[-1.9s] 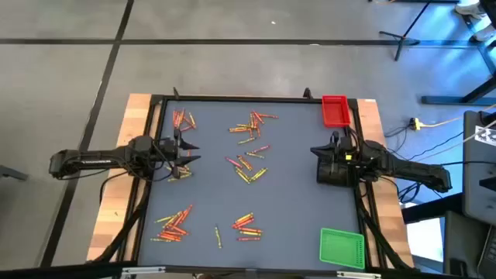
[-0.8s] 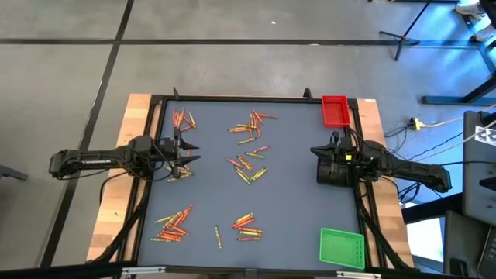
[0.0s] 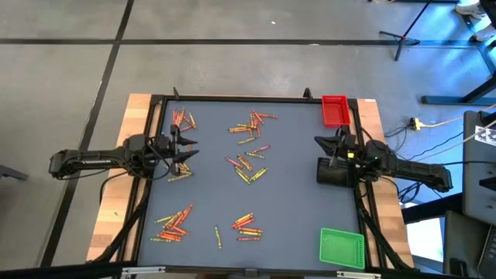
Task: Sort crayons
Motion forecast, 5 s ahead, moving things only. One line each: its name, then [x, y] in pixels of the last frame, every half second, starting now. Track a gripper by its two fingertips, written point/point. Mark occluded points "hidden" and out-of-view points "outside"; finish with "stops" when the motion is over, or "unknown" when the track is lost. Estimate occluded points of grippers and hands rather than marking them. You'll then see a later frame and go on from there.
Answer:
red crayon: [268, 115] [268, 115] [268, 115] [268, 115] [268, 115] [269, 115] hidden [288, 100] hidden hidden hidden
robot's left gripper: [199, 143]/[199, 150] [197, 130]/[199, 137] [197, 122]/[200, 129] [199, 121]/[201, 128] [204, 123]/[206, 130] [204, 122]/[206, 130] [200, 119]/[203, 126] stops
robot's right gripper: [314, 138]/[315, 137] [307, 130]/[307, 130] [289, 112]/[289, 111] [274, 108]/[275, 106] [268, 115]/[270, 111] [270, 117]/[271, 115] [271, 112]/[271, 112] [290, 101]/[290, 100] [321, 96]/[322, 95] [328, 105]/[329, 105] [327, 109]/[328, 109]

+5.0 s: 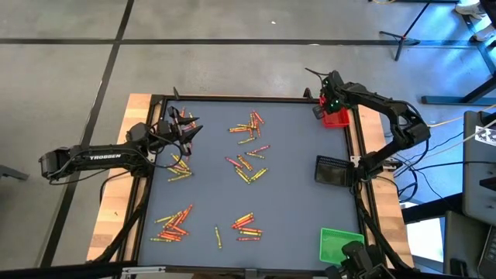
red crayon: [258, 117] [258, 117] [258, 117] [258, 117] [258, 117] [258, 117] [258, 117] [257, 117] [260, 105] hidden hidden
robot's right gripper: [327, 109]/[328, 109] [328, 107]/[332, 105] [298, 103]/[302, 101] [270, 113]/[273, 109] [261, 117]/[264, 113] [260, 121]/[263, 118] [261, 122]/[263, 120] [262, 120]/[263, 119] [268, 108]/[269, 108] [291, 102]/[292, 102] [320, 107]/[320, 106]

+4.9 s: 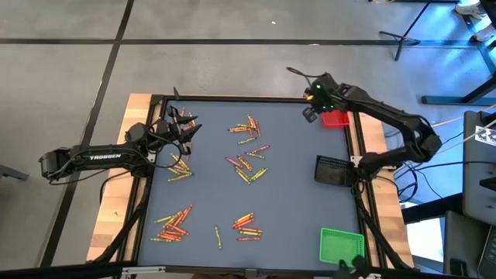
robot's left gripper: [199, 117]/[201, 124] [199, 117]/[201, 124] [199, 117]/[201, 124] [199, 117]/[201, 124] [205, 116]/[208, 124] [212, 117]/[215, 124] stops
robot's right gripper: [315, 105]/[316, 105] [329, 112]/[330, 112] [328, 115]/[329, 115] [326, 116]/[331, 114] [307, 106]/[312, 102] [274, 116]/[278, 112] [260, 122]/[264, 118] [256, 126]/[261, 122] [258, 128]/[262, 123] [262, 129]/[265, 125] [267, 127]/[267, 126]

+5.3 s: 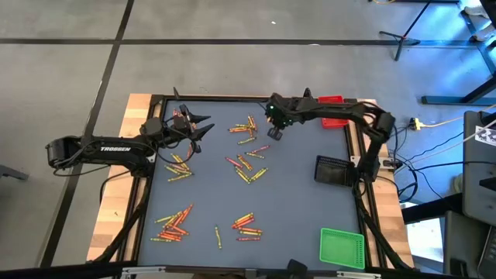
robot's left gripper: [212, 117]/[214, 124] [212, 117]/[215, 124] [212, 117]/[214, 124] [212, 117]/[214, 124] [212, 117]/[214, 124] [213, 117]/[215, 124] [230, 127]/[232, 133] [234, 133]/[235, 139] stops
robot's right gripper: [276, 121]/[277, 121] [296, 109]/[297, 108] [323, 106]/[324, 106] [327, 109]/[327, 109] [325, 111]/[328, 110] [314, 106]/[319, 103] [284, 118]/[287, 113] [268, 127]/[270, 121] [262, 131]/[264, 125] stops

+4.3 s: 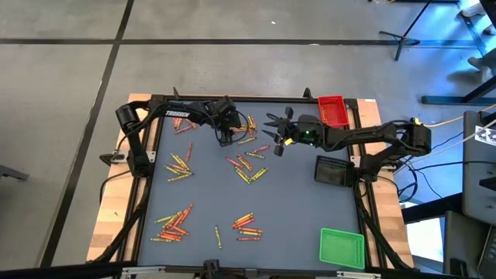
red-orange crayon: [239, 130] [239, 131] [239, 131] [239, 132] [238, 129] [239, 128] [244, 137] [248, 142] hidden hidden hidden
robot's left gripper: [234, 128]/[235, 134] [234, 131]/[235, 136] [234, 132]/[235, 136] [234, 134]/[234, 134] [234, 133]/[234, 133] [235, 130]/[235, 130] [241, 140]/[241, 140] [245, 144]/[245, 144] [245, 145]/[245, 145] [244, 135]/[245, 142] [244, 135]/[244, 143]
robot's right gripper: [262, 130]/[264, 125] [262, 131]/[264, 125] [262, 131]/[264, 125] [262, 130]/[264, 125] [262, 132]/[263, 126] [260, 136]/[263, 125] [257, 143]/[258, 131] [247, 151]/[246, 140] [245, 145]/[245, 144] [250, 132]/[251, 131] [289, 109]/[290, 108]

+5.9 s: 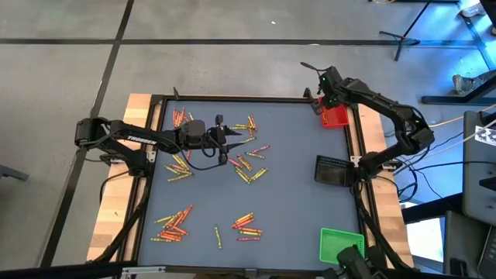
robot's right gripper: [327, 103]/[328, 102] [329, 106]/[332, 104] [312, 102]/[317, 98] [274, 115]/[278, 109] [260, 127]/[263, 121] [252, 128]/[254, 122] [251, 129]/[253, 123] [252, 129]/[253, 123] [253, 126]/[253, 125] [253, 125]/[253, 125] [256, 122]/[256, 121]

